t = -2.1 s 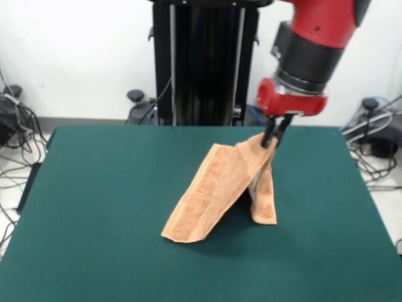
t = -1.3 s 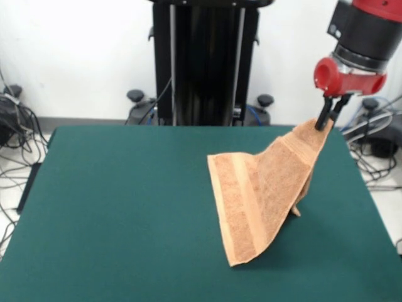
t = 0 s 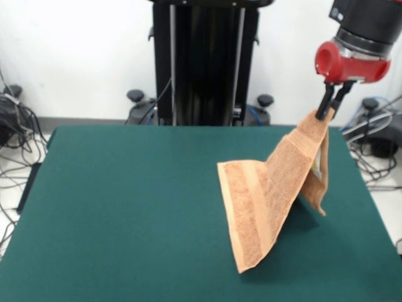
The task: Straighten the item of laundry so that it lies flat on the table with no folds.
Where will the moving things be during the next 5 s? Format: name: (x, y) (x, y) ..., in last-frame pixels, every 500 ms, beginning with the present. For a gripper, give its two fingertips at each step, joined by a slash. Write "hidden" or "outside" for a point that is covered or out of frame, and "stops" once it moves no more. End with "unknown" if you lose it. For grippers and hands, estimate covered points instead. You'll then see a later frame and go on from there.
orange towel: (276, 188) (271, 184) (249, 167) (218, 161) (224, 158) (212, 159) (207, 135) (210, 115) (214, 106) (211, 96) (204, 73)
robot gripper: (320, 118)/(329, 117) (305, 113)/(315, 112) (263, 88)/(275, 88) (228, 71)/(240, 74) (225, 69)/(238, 72) (220, 67)/(233, 70) (219, 44)/(231, 45) (222, 26)/(234, 28) (222, 20)/(234, 21) (219, 7)/(232, 9) outside

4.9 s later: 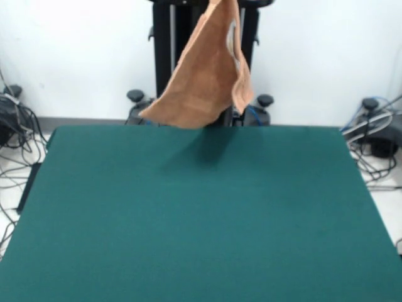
orange towel: (202, 73) (210, 73) (224, 113) (225, 133) (224, 133) (227, 133) (231, 137) (232, 143) (232, 145) (237, 144) (252, 144)
robot gripper: outside outside (222, 47)/(233, 47) (224, 80)/(233, 79) (219, 80)/(227, 79) (222, 79)/(232, 79) (235, 88)/(245, 88) (243, 100)/(252, 99) (246, 105)/(255, 105) (257, 98)/(266, 98) (281, 85)/(291, 85)

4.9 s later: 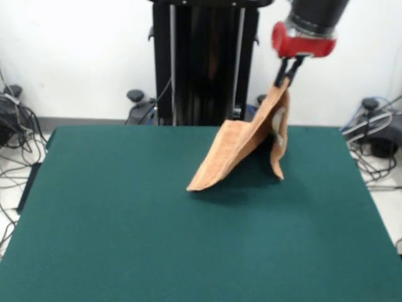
orange towel: (246, 142) (264, 151) (265, 164) (262, 169) (223, 146) (150, 115) (72, 103) (132, 134) (160, 162) (167, 163) (164, 165)
robot gripper: (277, 86)/(287, 86) (291, 84)/(302, 83) (286, 96)/(296, 96) (280, 103)/(290, 103) (224, 68)/(234, 69) (140, 24)/(151, 25) (73, 7)/(86, 8) (122, 54)/(134, 53) (190, 95)/(199, 92) (208, 104)/(216, 100) (201, 104)/(209, 100)

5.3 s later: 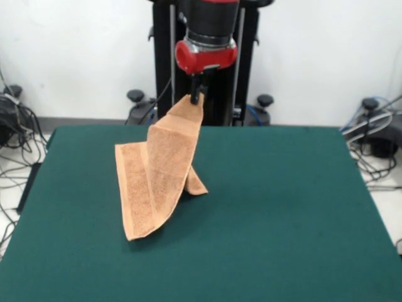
orange towel: (161, 167) (175, 153) (174, 151) (173, 154) (172, 160) (175, 160) (175, 160) (177, 160) (179, 158) (181, 155) (183, 155)
robot gripper: (194, 103)/(202, 100) (196, 79)/(205, 75) (191, 75)/(200, 72) (187, 80)/(197, 77) (189, 87)/(198, 84) (195, 88)/(204, 84) (197, 88)/(205, 85) (202, 87)/(211, 84) (210, 84)/(219, 81) (215, 82)/(223, 78) (215, 80)/(223, 77)

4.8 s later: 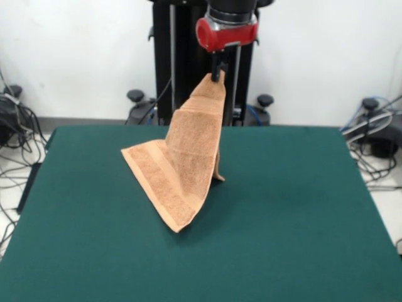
orange towel: (182, 155) (185, 153) (186, 151) (185, 154) (184, 159) (179, 188) (172, 194) stops
robot gripper: (215, 81)/(223, 77) (215, 79)/(224, 75) (209, 74)/(218, 71) (200, 77)/(210, 74) (201, 79)/(212, 76) (192, 81)/(219, 77) (192, 81)/(219, 77) (190, 86)/(217, 82) (191, 102)/(217, 97) (193, 108)/(218, 103) (195, 112)/(219, 107)

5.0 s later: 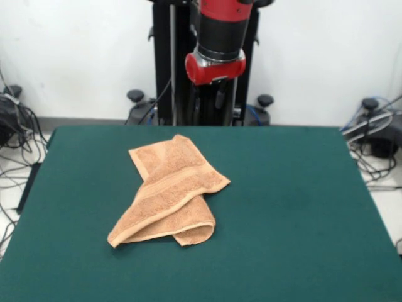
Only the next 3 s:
robot gripper: (195, 113)/(219, 108) (195, 122)/(219, 117) (191, 129)/(214, 125) (194, 138)/(217, 134) (200, 144)/(222, 139) stops

